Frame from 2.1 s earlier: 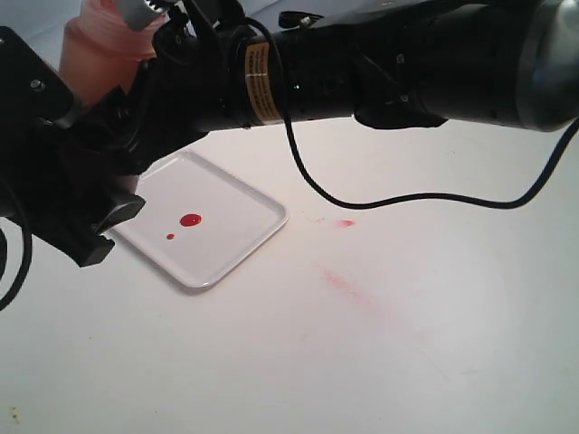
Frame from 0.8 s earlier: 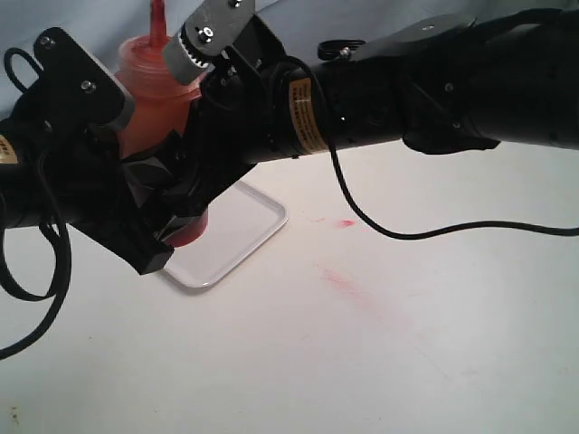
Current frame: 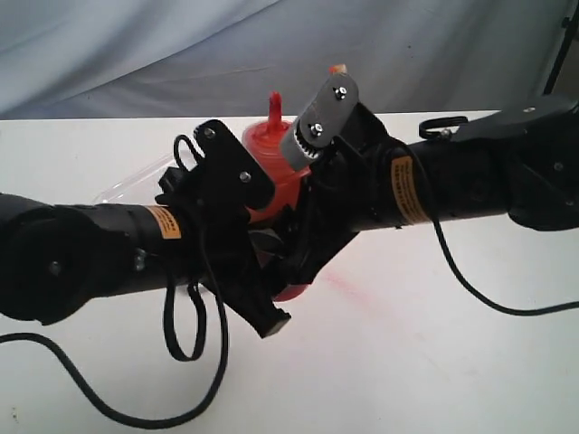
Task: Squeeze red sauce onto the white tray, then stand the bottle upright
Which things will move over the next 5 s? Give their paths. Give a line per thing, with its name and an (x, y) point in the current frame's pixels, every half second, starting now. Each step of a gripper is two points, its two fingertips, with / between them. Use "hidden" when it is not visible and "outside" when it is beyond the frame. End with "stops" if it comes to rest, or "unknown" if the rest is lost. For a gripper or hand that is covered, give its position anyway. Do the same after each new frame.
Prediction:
red sauce squeeze bottle: (279, 208) (336, 238) (383, 256) (400, 257) (394, 261) (387, 263) (386, 264) (389, 265) (392, 265) (390, 266) (381, 270)
robot's left gripper: (262, 215)/(305, 272) (327, 245)/(368, 303) (353, 259)/(385, 311) (369, 264)/(384, 294) (314, 184)/(330, 212) (297, 175)/(314, 202) (297, 175)/(314, 202) (295, 178)/(312, 205) stops
robot's right gripper: (246, 238)/(279, 190) (316, 276)/(350, 231) (354, 283)/(395, 245) (373, 278)/(416, 246) (362, 285)/(403, 252) (359, 287)/(400, 253) (359, 286)/(400, 253) (358, 294)/(406, 257) (357, 295)/(407, 257) (340, 305)/(403, 259) (331, 316)/(395, 272)

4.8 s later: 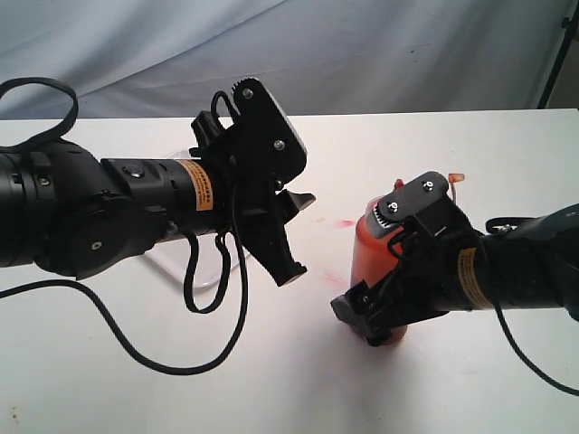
robot's left gripper: (295, 179)/(312, 206) (295, 179)/(312, 206) (295, 179)/(312, 206) (295, 180)/(311, 207) (295, 180)/(311, 207) (183, 70)/(183, 70) outside outside stops
robot's right gripper: (335, 311)/(398, 266) (332, 317)/(395, 272) (337, 274)/(404, 227) (338, 233)/(412, 181) (430, 106)/(541, 55) outside outside stops

